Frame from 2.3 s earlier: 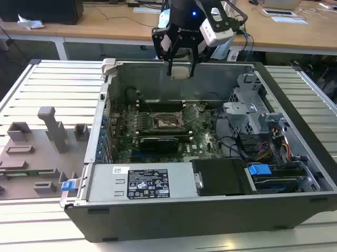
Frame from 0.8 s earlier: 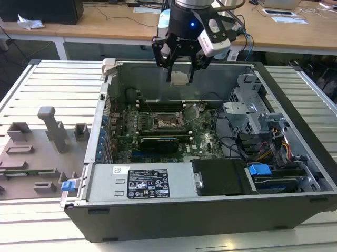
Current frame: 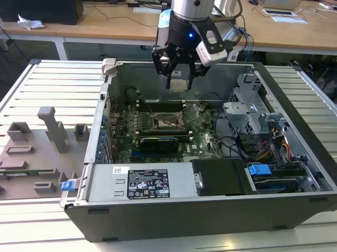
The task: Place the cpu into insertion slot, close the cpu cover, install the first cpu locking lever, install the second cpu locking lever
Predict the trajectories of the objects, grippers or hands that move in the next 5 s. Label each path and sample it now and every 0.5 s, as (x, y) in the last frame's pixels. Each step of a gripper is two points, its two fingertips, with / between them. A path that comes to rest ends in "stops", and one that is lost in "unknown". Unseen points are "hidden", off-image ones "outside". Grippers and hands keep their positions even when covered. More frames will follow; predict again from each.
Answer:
silver square CPU: (179, 86) (177, 89) (176, 92) (174, 95) (173, 99) (172, 101) (172, 103) stops
gripper: (187, 88)/(170, 87) (187, 91)/(169, 90) (185, 95)/(168, 94) (182, 98)/(166, 97) (181, 101)/(165, 100) (180, 104)/(164, 103) (180, 106)/(164, 105) stops

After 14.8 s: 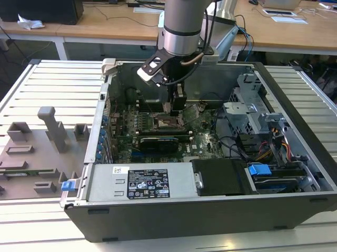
silver square CPU: (170, 107) (170, 108) (170, 109) (170, 110) (170, 112) (169, 113) (169, 115) (168, 116) (168, 117) stops
gripper: (174, 115)/(172, 104) (174, 116)/(172, 105) (174, 117)/(172, 106) (174, 119)/(171, 108) (173, 120)/(171, 109) (173, 121)/(170, 111) (172, 122)/(170, 111) (171, 123)/(169, 112) (169, 124)/(168, 114) (169, 126)/(168, 115) (168, 127)/(167, 116)

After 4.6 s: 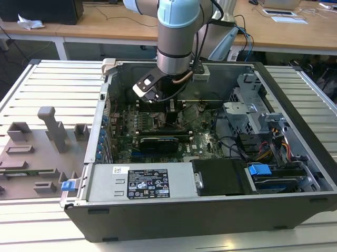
gripper: (169, 126)/(167, 115) (168, 127)/(167, 116) (168, 128)/(167, 117) (168, 128)/(167, 117) (168, 128)/(167, 117) (168, 128)/(167, 117) (168, 129)/(167, 116) (168, 123)/(167, 111) (169, 111)/(168, 108) (169, 102)/(169, 101) (170, 96)/(170, 96)

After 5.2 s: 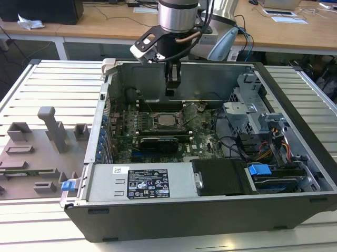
gripper: (170, 96)/(170, 96) (170, 96)/(170, 95) (170, 96)/(170, 95) (171, 96)/(171, 95) (183, 96)/(183, 95) (195, 96)/(195, 95) (204, 95)/(204, 95) (206, 96)/(206, 95) (205, 101)/(205, 101) (204, 106)/(204, 105) (203, 109)/(203, 109)

